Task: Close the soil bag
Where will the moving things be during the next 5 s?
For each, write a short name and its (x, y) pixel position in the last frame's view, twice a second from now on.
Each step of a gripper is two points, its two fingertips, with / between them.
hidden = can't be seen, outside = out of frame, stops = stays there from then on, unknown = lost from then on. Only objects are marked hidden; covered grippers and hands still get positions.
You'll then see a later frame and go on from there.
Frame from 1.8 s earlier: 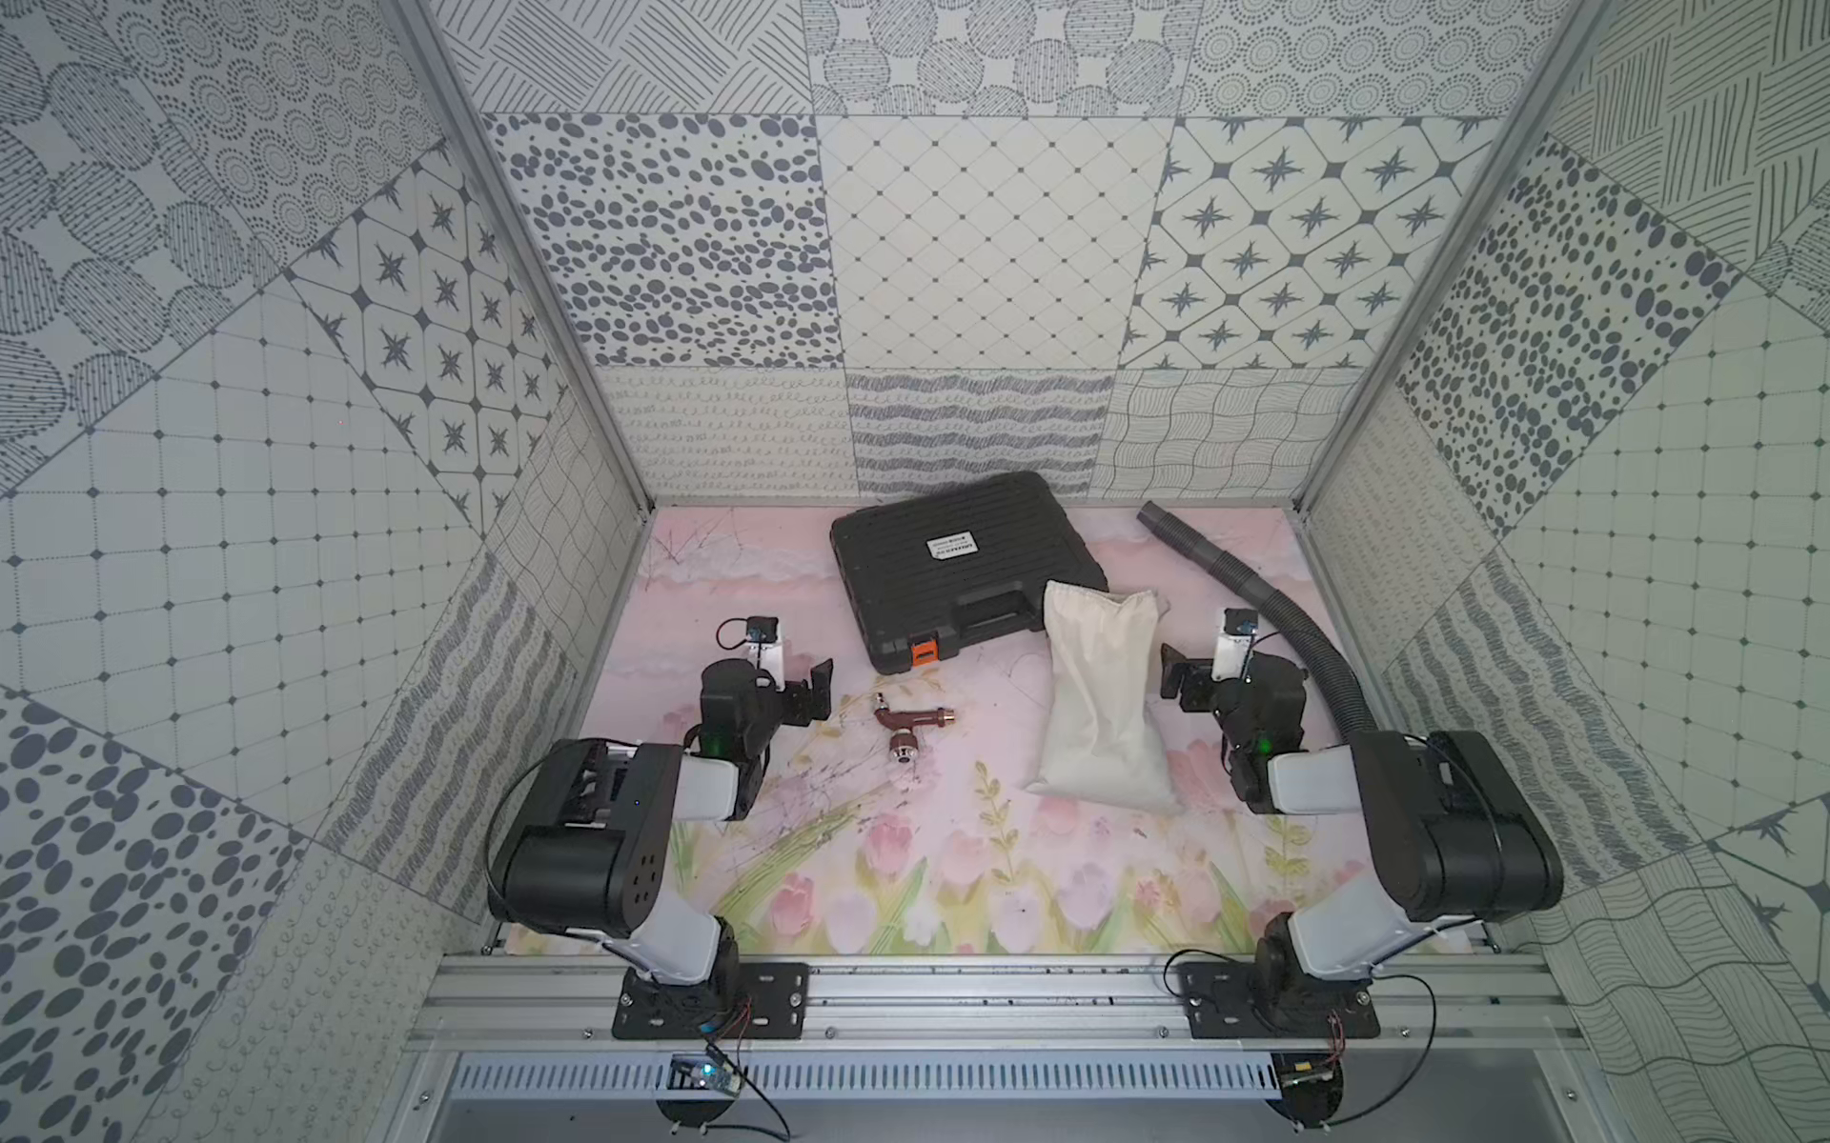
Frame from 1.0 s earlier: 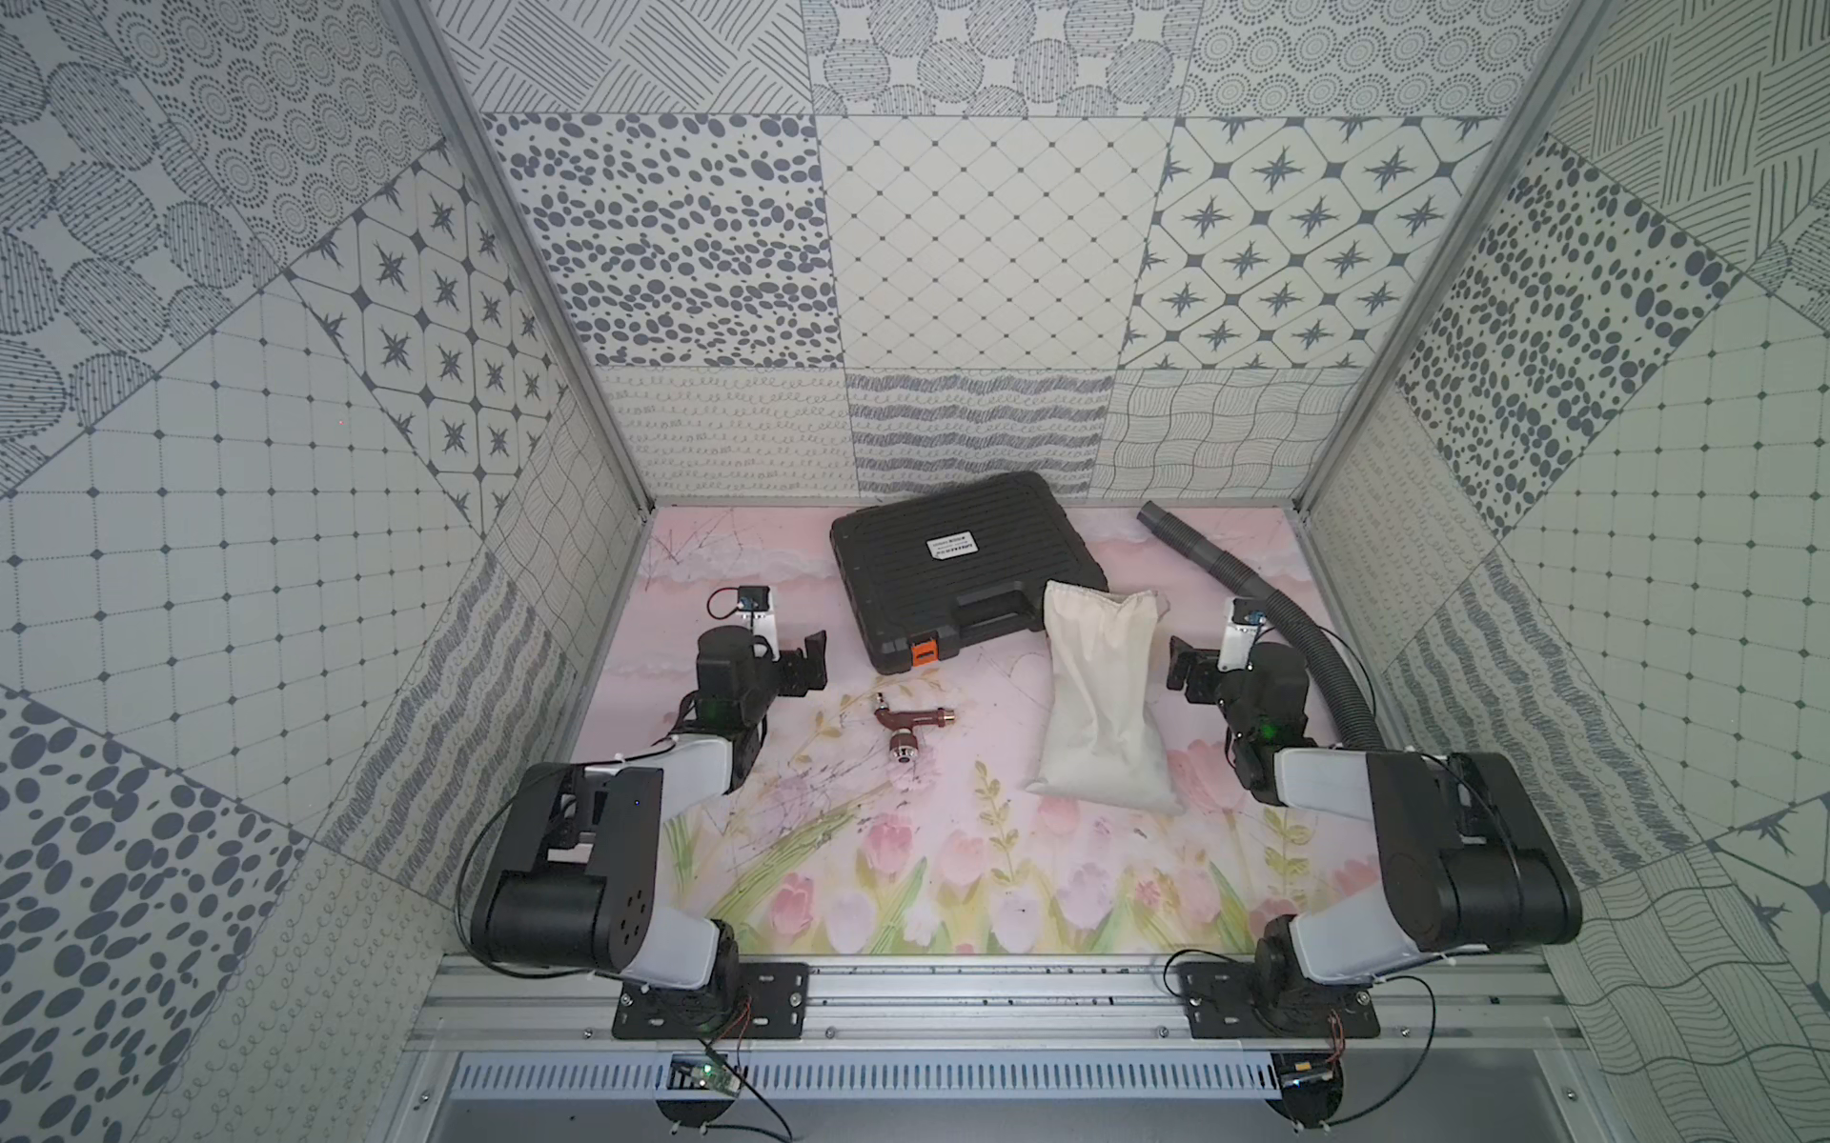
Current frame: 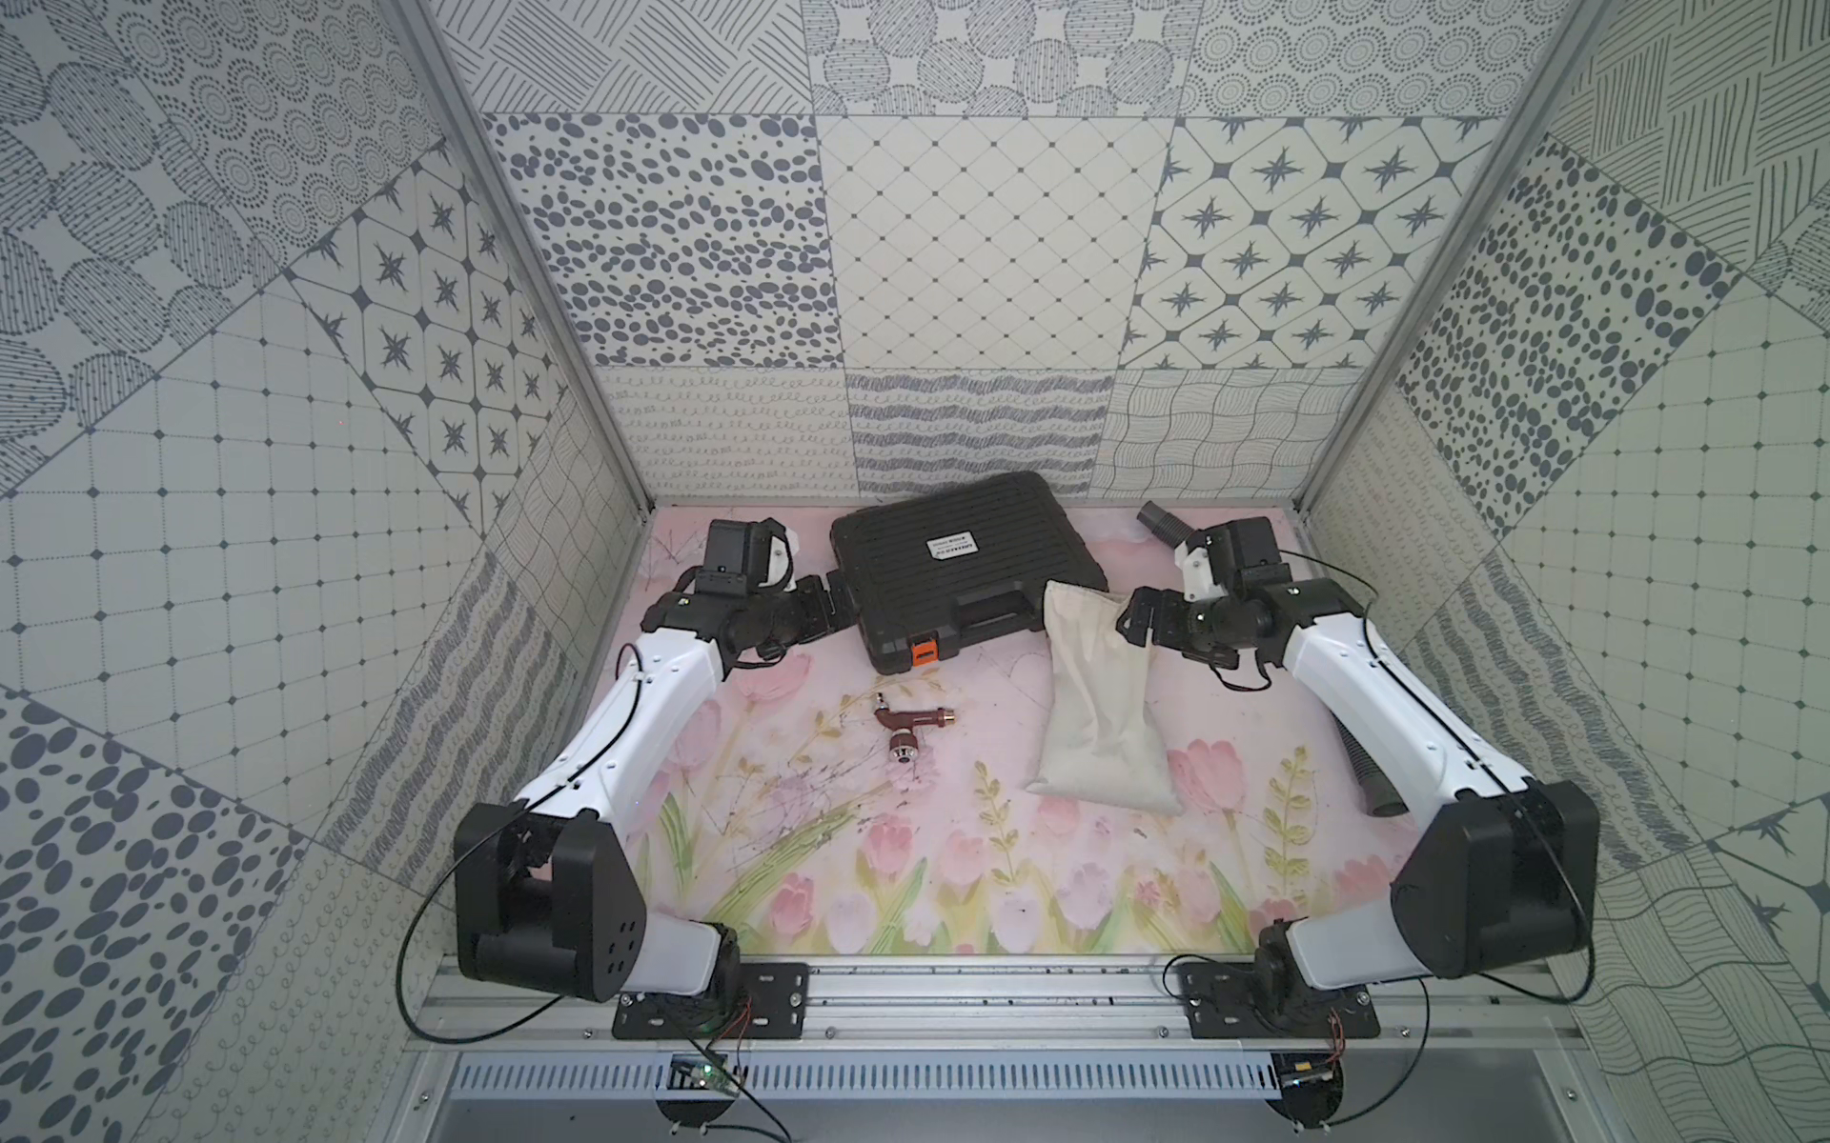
cream cloth drawstring bag: (1104, 700) (1104, 700) (1103, 700) (1100, 698) (1098, 697) (1082, 660) (1056, 652) (1014, 687) (992, 713) (1000, 723) (1008, 734)
robot's left gripper: (807, 626)/(864, 603) (843, 657)/(898, 634) (844, 668)/(899, 643) (842, 673)/(897, 648) (840, 677)/(896, 651) (838, 684)/(893, 658) (835, 688)/(889, 660) (820, 694)/(876, 667) (809, 702)/(869, 676) (823, 686)/(879, 661) (887, 689)/(931, 670)
robot's right gripper: (1118, 625)/(1179, 642) (1101, 626)/(1159, 645) (1117, 612)/(1168, 628) (1118, 625)/(1151, 634) (1125, 613)/(1126, 613) (1115, 595)/(1116, 595) (1085, 571)/(1087, 571) (1032, 611)/(1034, 611) (1018, 696)/(1020, 696) (1035, 700)/(1037, 700) (1035, 700)/(1037, 700)

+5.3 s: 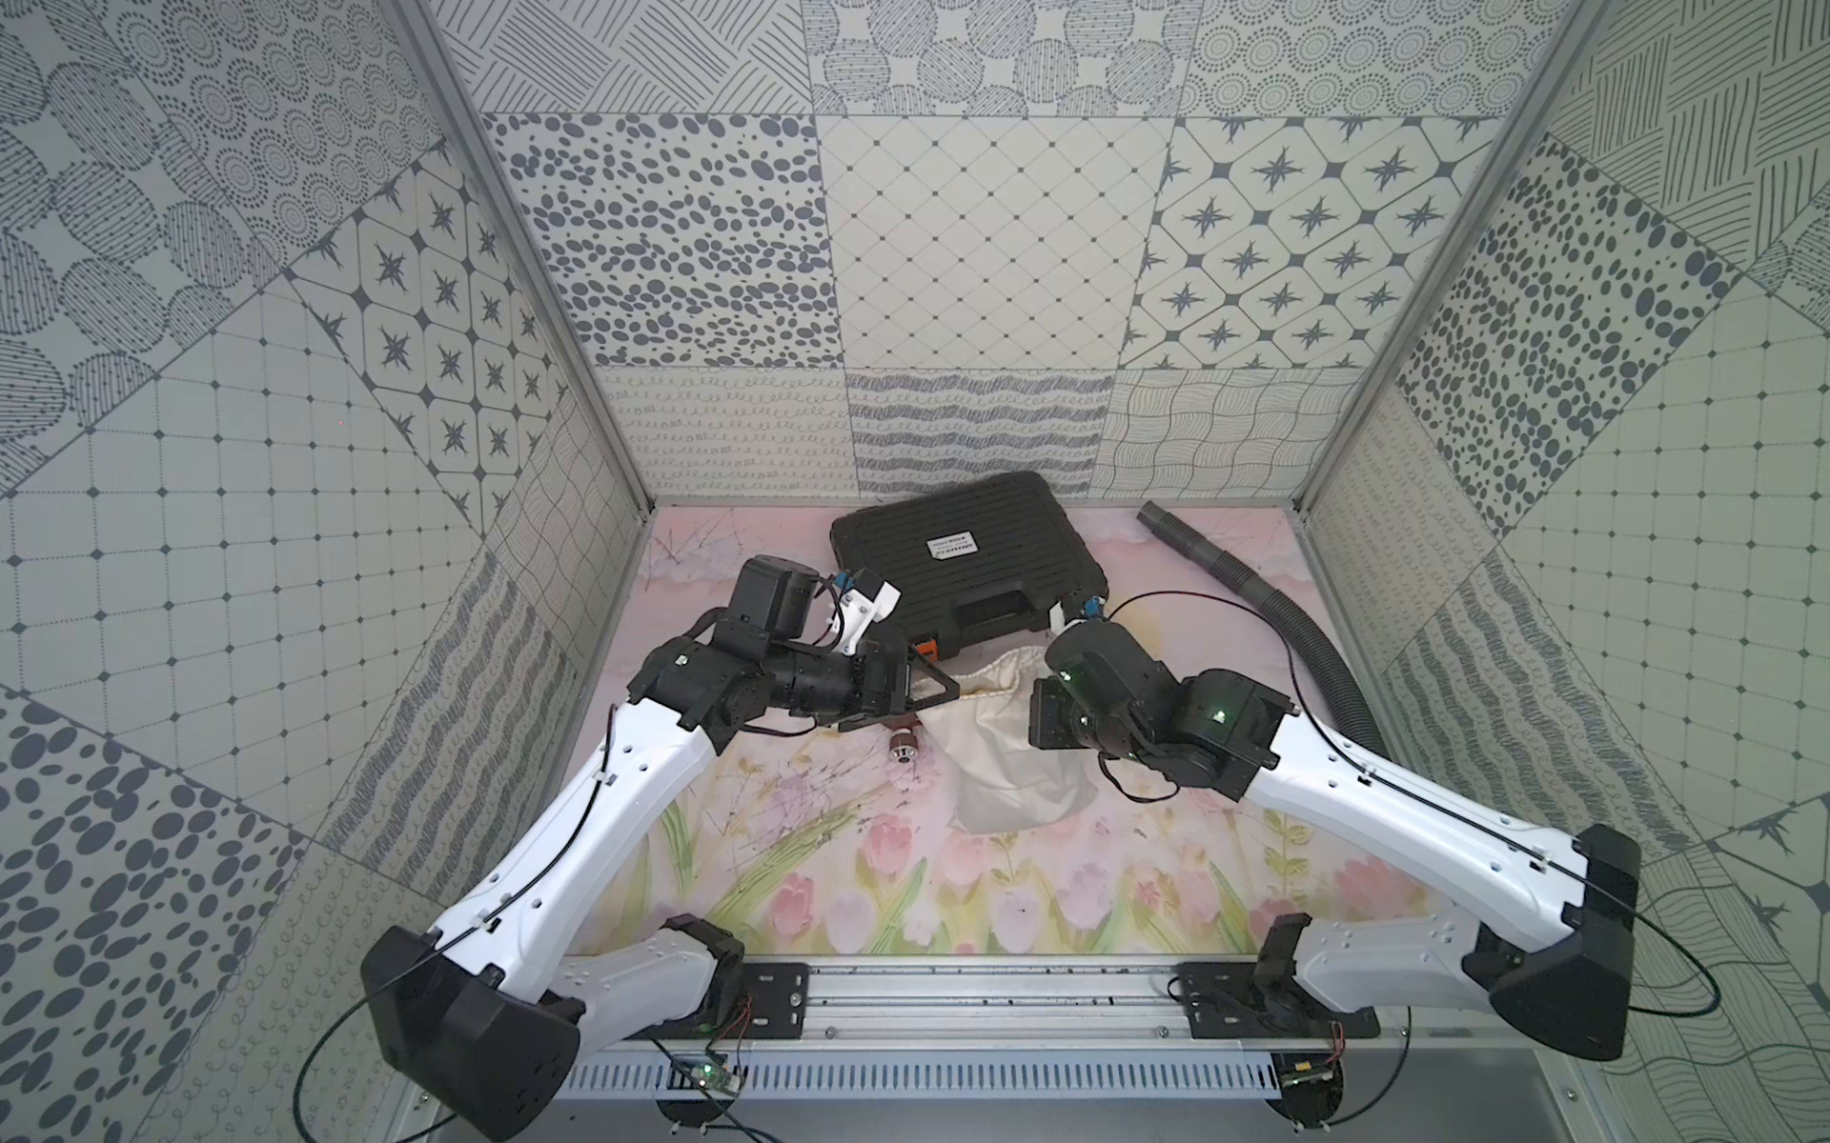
robot's left gripper: (911, 703)/(955, 691) (905, 700)/(951, 691) (908, 686)/(940, 682) (926, 683)/(927, 683) (929, 682)/(930, 681) (930, 684)/(931, 684) (931, 686)/(931, 686) (931, 687)/(932, 687) (934, 679)/(935, 679) stops
robot's right gripper: (1035, 700)/(1037, 700) (1035, 702)/(1036, 702) (1034, 703)/(1035, 703) (1028, 710)/(1044, 710) (1069, 695)/(1122, 705) (1087, 683)/(1142, 660) (1088, 691)/(1131, 663) (1067, 673)/(1104, 648) (1071, 649)/(1088, 636) (1112, 644)/(1112, 643) (1123, 640)/(1124, 640)

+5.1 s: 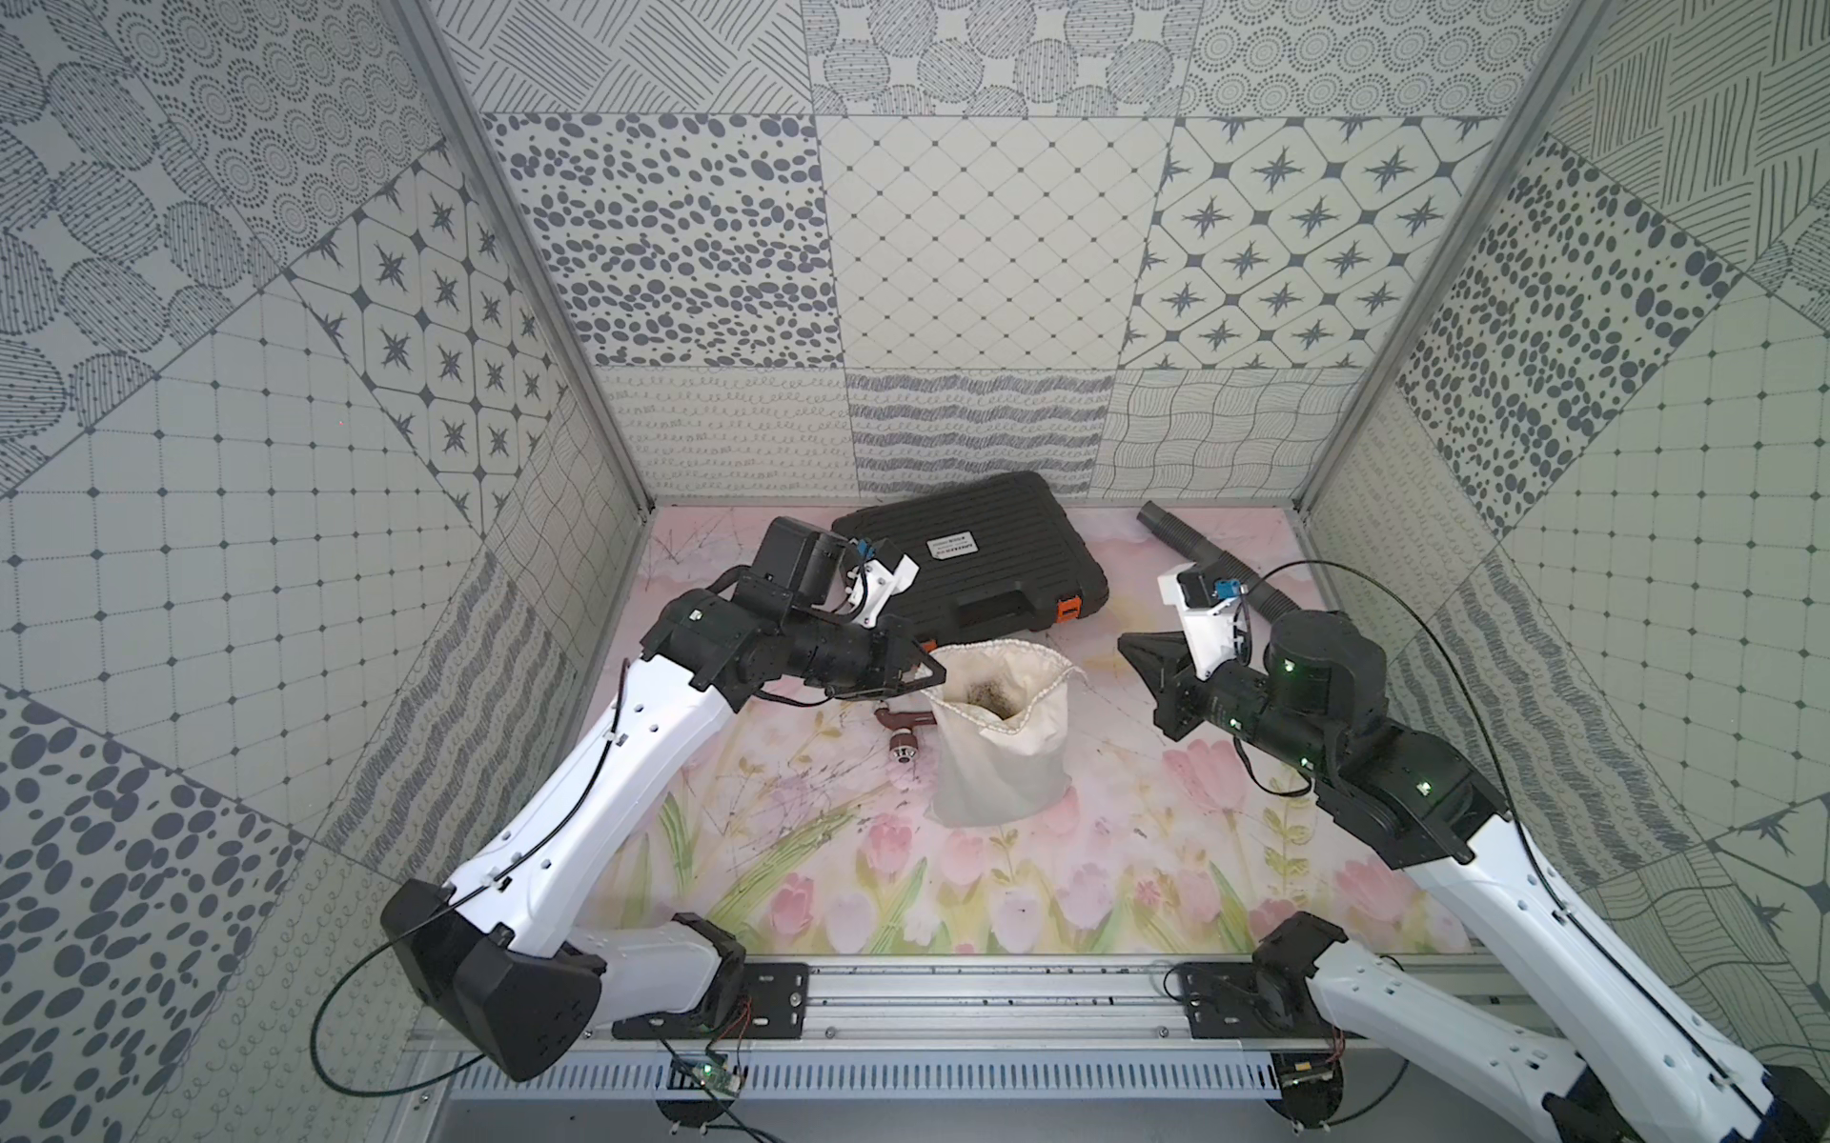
robot's left gripper: (941, 676)/(942, 676) (941, 677)/(942, 677) (939, 682)/(940, 682) (941, 684)/(942, 684) (941, 683)/(942, 683) (922, 678)/(951, 675) (879, 649)/(940, 658) (966, 636)/(1019, 684) (1031, 637)/(1064, 691) (1064, 638)/(1088, 683) (1081, 641)/(1099, 675)
robot's right gripper: (1117, 646)/(1122, 643) (1095, 705)/(1125, 674) (1080, 713)/(1111, 683) (1066, 686)/(1090, 663) (1095, 661)/(1096, 660) (1082, 649)/(1083, 648) (1088, 646)/(1090, 645) (1090, 642)/(1091, 640) stops

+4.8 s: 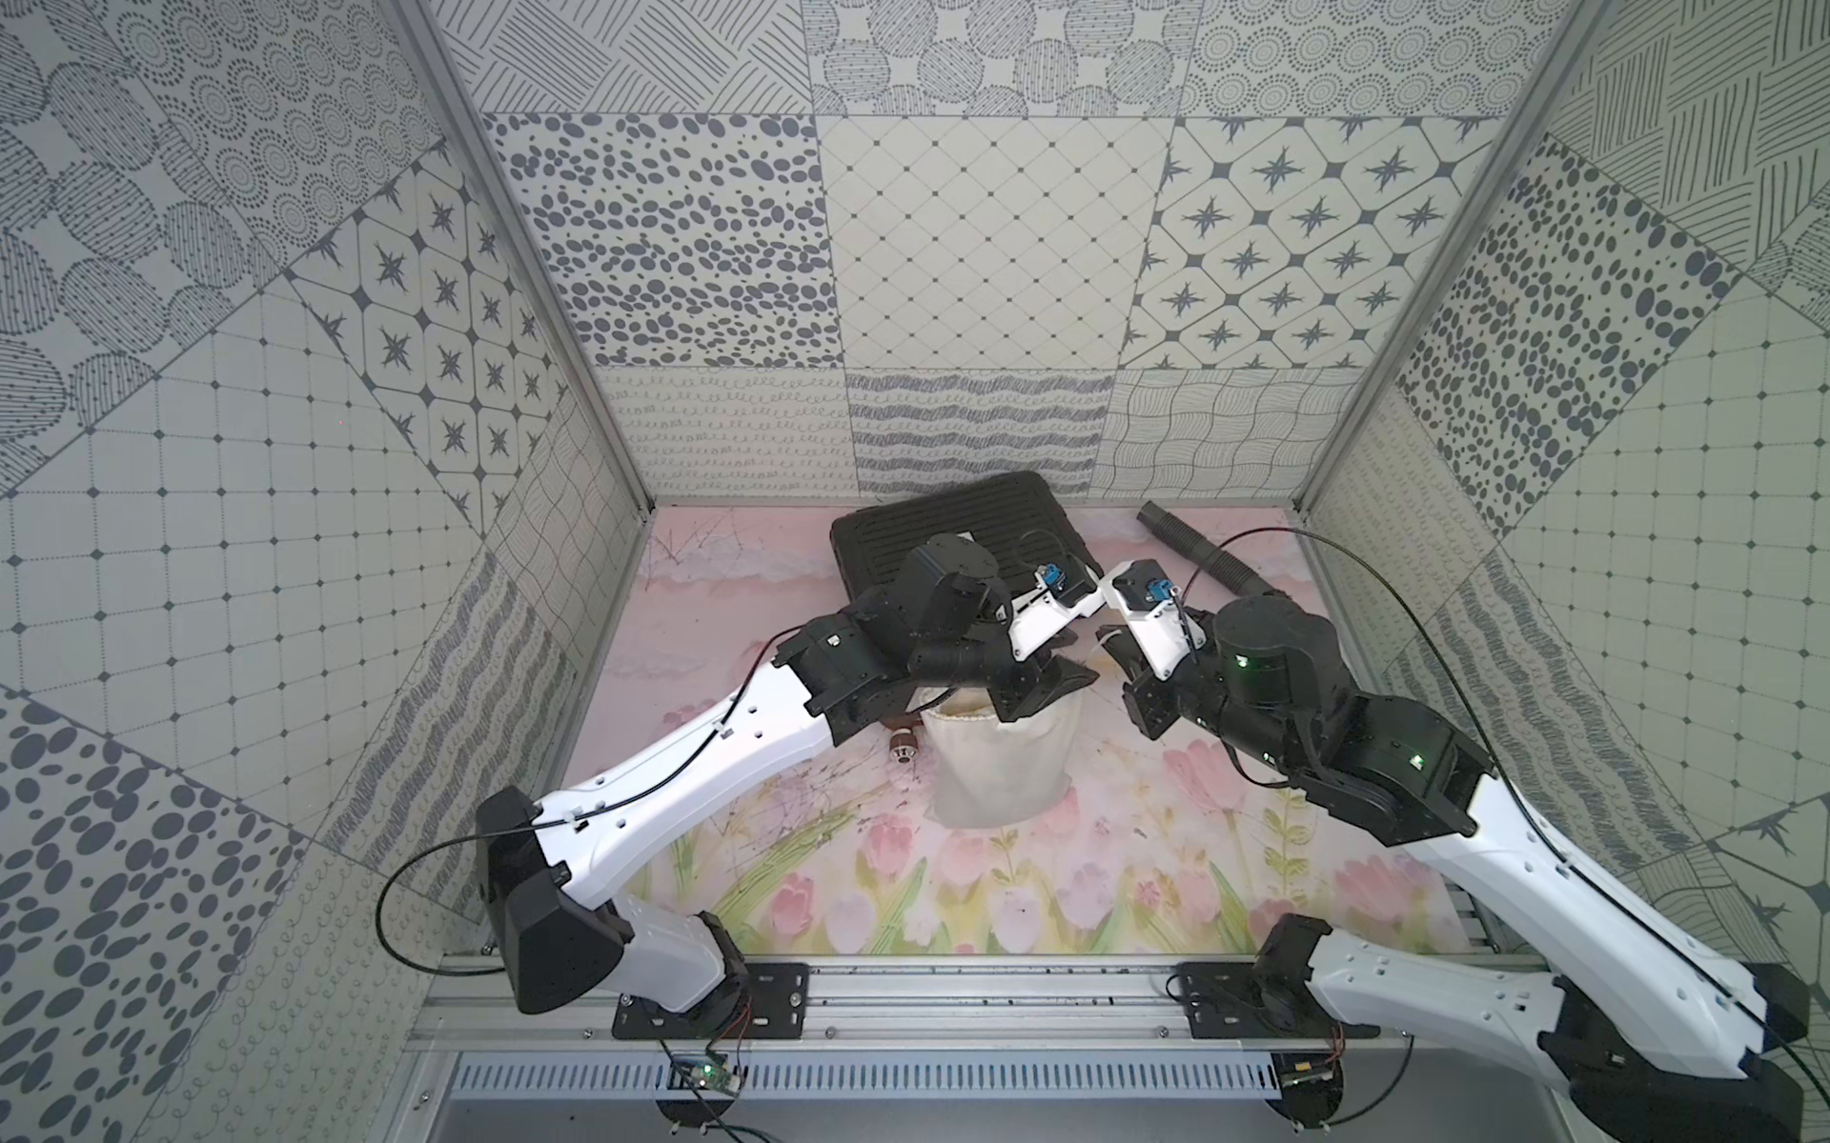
robot's right gripper: (1098, 637)/(1100, 636) (1105, 636)/(1106, 634) (1109, 633)/(1110, 631) (1112, 630)/(1114, 629) (1112, 632)/(1113, 631) (1125, 637)/(1127, 636) (1128, 637)/(1129, 636) (1133, 631)/(1134, 630) (1140, 629)/(1141, 628) stops

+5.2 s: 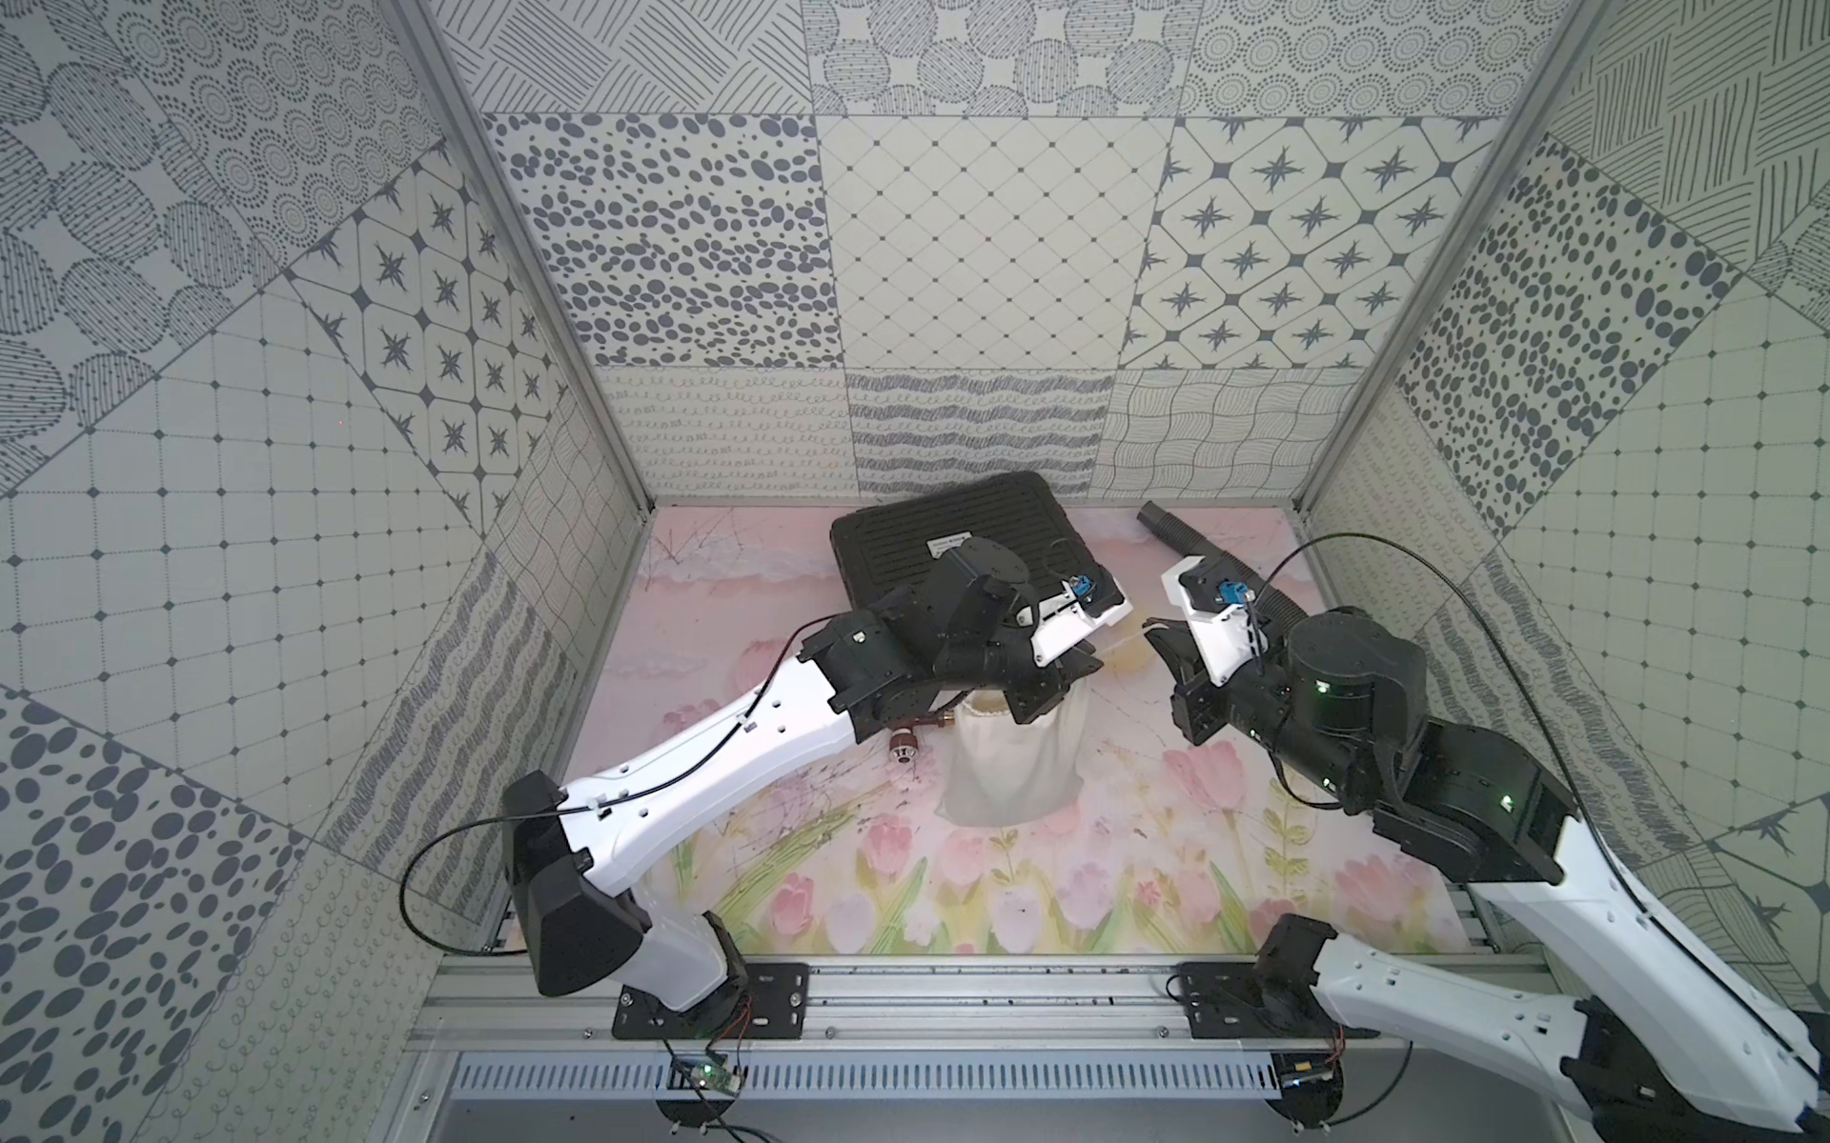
robot's right gripper: (1149, 626)/(1150, 625) (1154, 626)/(1156, 625) (1156, 624)/(1157, 623) (1160, 616)/(1161, 615) (1155, 611)/(1157, 610) (1159, 611)/(1161, 610) (1163, 610)/(1164, 609) (1166, 608)/(1168, 607) (1176, 604)/(1177, 603) (1183, 600)/(1184, 599) (1189, 592)/(1190, 592)

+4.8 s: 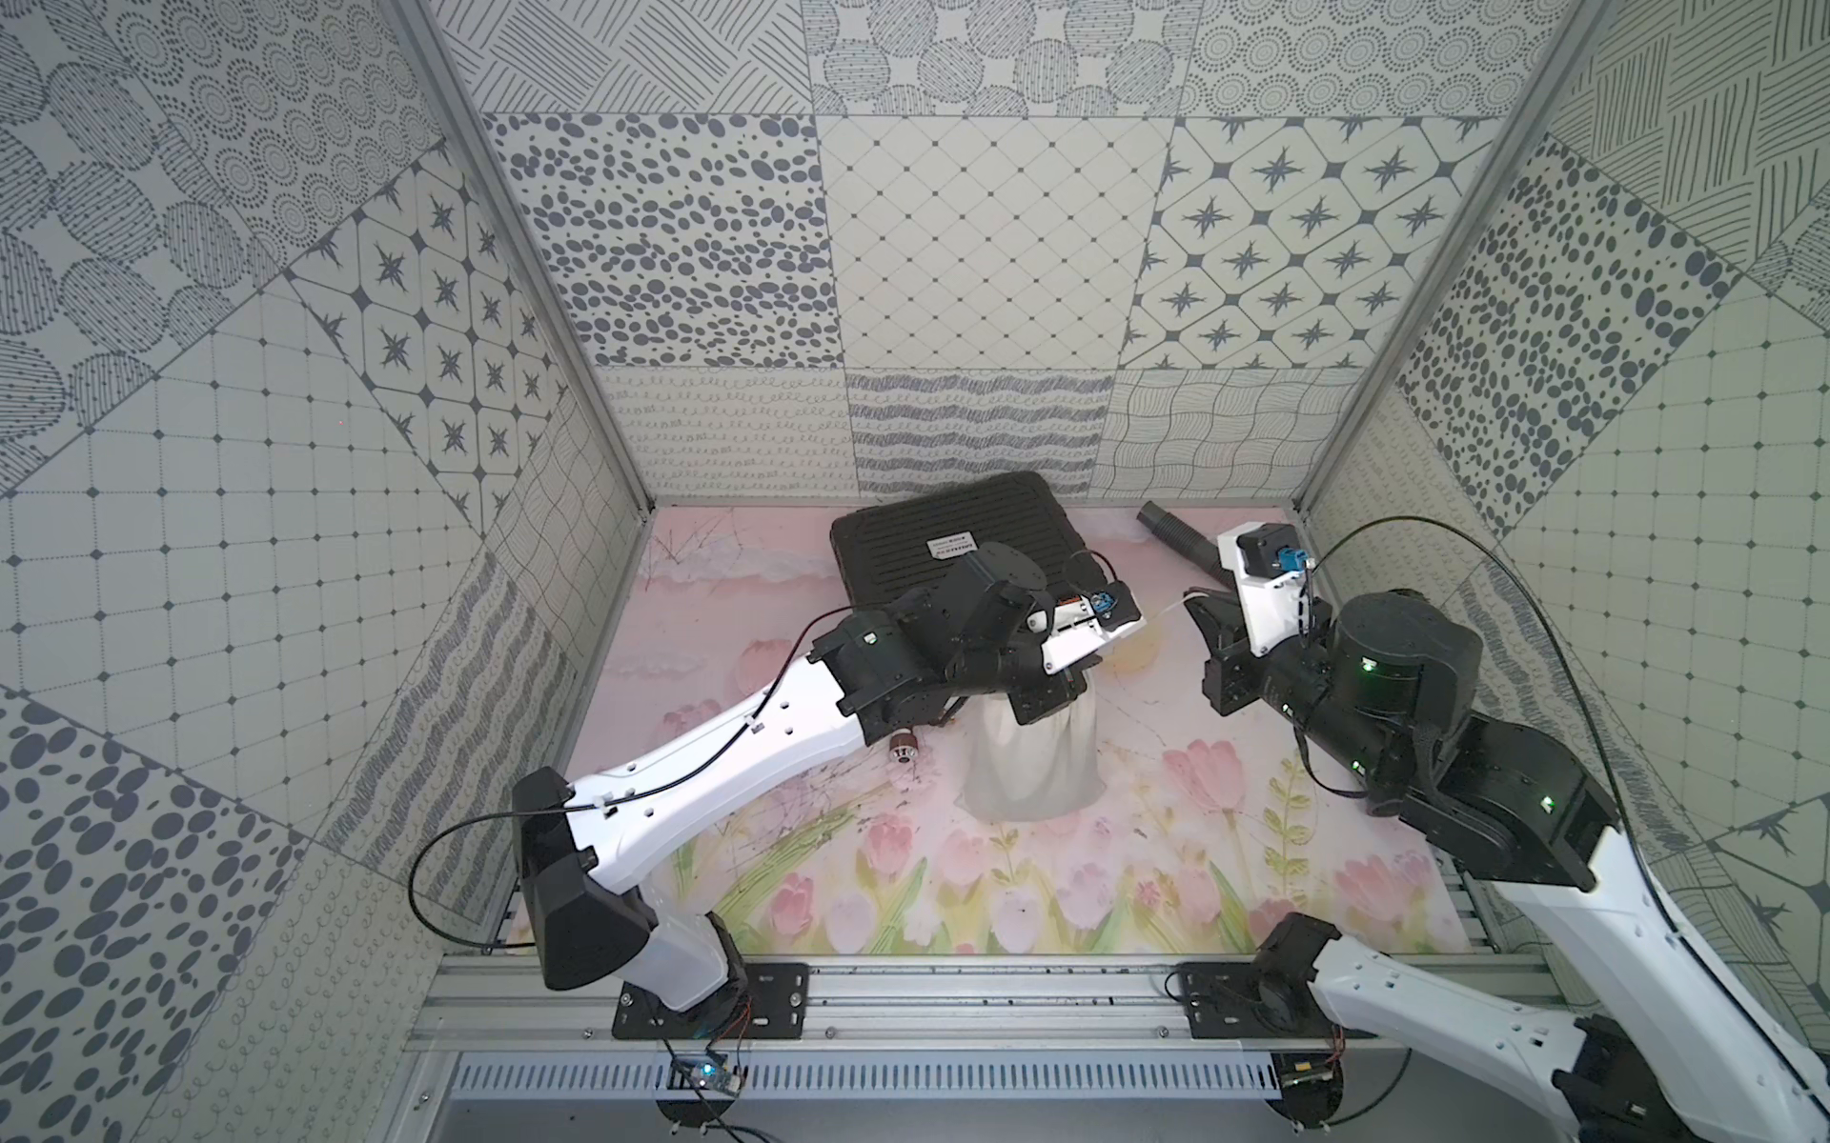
cream cloth drawstring bag: (1032, 734) (1032, 734) (1032, 732) (1032, 732) (1033, 729) (1051, 717) (1070, 717) stops
robot's left gripper: (1090, 653)/(1092, 658) (1084, 644)/(1086, 650) (1079, 631)/(1082, 640) (1076, 630)/(1079, 638) (1074, 632)/(1078, 639) (1044, 652)/(1059, 693) (1023, 613)/(1057, 675) (1063, 584)/(1101, 653) (1108, 583)/(1133, 632) (1130, 605)/(1136, 619) (1134, 625)/(1138, 633)
robot's right gripper: (1191, 594)/(1193, 594) (1165, 578)/(1167, 578) (1161, 568)/(1163, 567) (1164, 569)/(1165, 568) (1162, 571)/(1163, 570) (1145, 535)/(1147, 534) stops

